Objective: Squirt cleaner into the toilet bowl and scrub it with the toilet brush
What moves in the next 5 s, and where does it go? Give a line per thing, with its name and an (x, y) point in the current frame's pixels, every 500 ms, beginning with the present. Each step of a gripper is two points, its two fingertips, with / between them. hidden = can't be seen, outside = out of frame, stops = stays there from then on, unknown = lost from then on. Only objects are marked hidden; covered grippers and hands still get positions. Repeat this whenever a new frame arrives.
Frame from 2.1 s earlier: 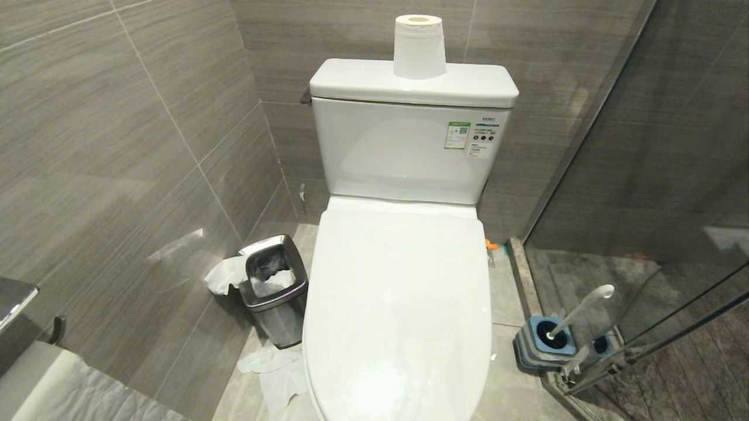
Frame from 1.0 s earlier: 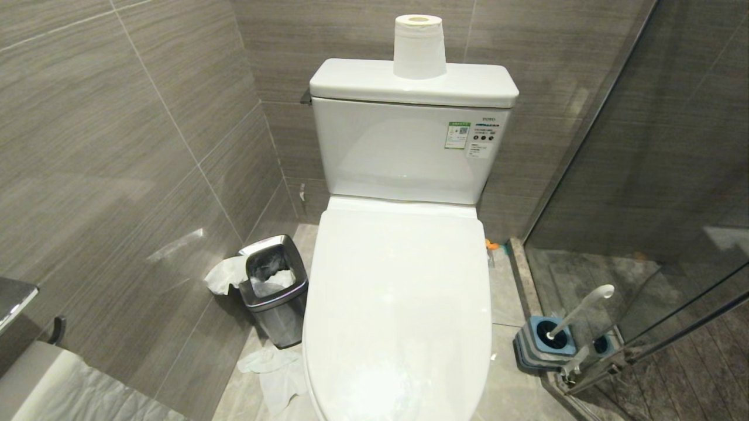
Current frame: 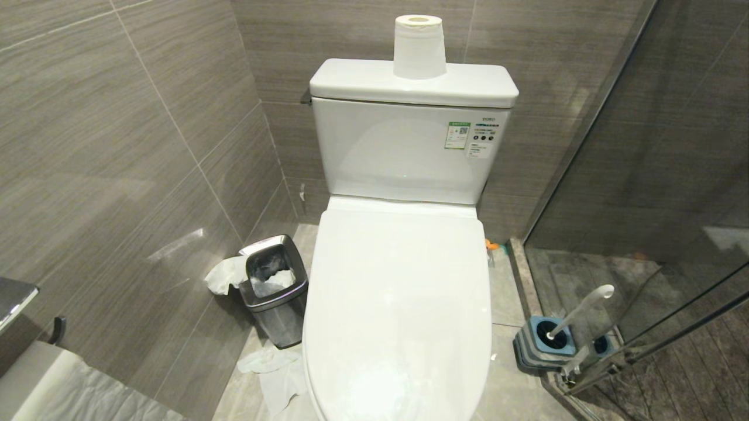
robot's left gripper: outside (33, 386)/(35, 387) (95, 184)/(97, 184) (192, 179)/(194, 180) (241, 231)/(242, 231) (267, 250)/(268, 251) (278, 262)/(278, 262) (278, 281)/(279, 281) (271, 316)/(271, 315) (267, 347)/(271, 343) (272, 350)/(277, 350)

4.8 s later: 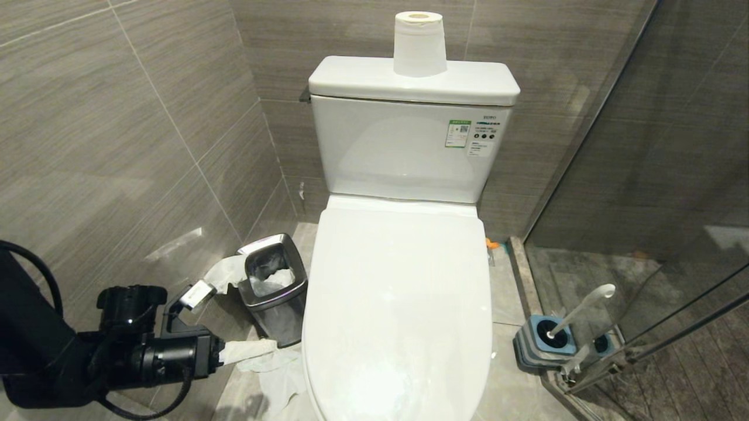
robot's left gripper: (270, 347)/(274, 347) (277, 360)/(283, 361) (288, 372)/(300, 375) (289, 373)/(301, 377) (286, 345)/(289, 357) (277, 314)/(281, 332) (272, 311)/(284, 329) (270, 317)/(283, 336) (264, 326)/(279, 346) (264, 328)/(281, 348) (264, 332)/(282, 350)

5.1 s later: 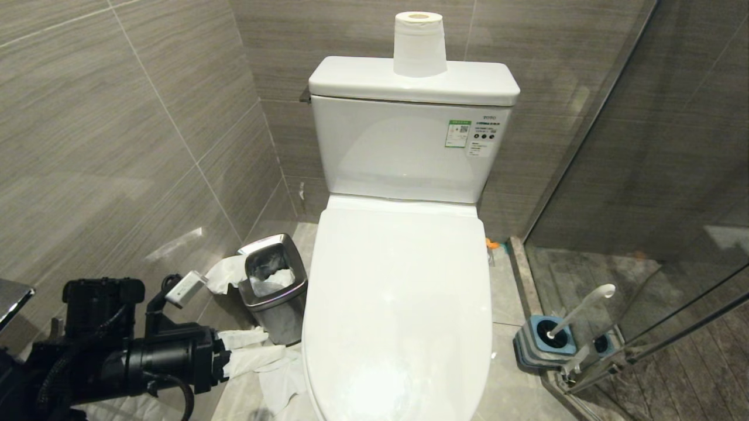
robot's left gripper: (265, 335)/(283, 352) (263, 338)/(284, 350) (272, 330)/(292, 332) (272, 323)/(290, 319) (275, 333)/(291, 326) (286, 348)/(303, 340) (289, 354)/(306, 344) (291, 357)/(308, 347) (291, 363)/(308, 353) (293, 370)/(311, 360) (296, 375)/(315, 365)

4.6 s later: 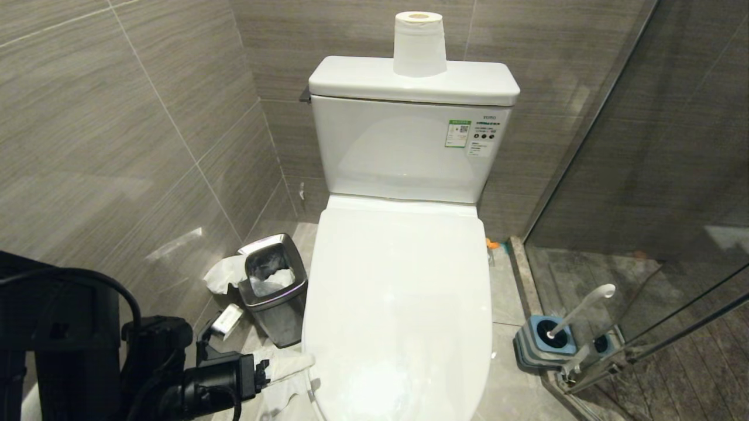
robot's left gripper: (295, 371)/(313, 362) (297, 375)/(315, 366) (297, 376)/(317, 366) (303, 375)/(324, 368) (307, 370)/(330, 363) (312, 370)/(337, 365) stops

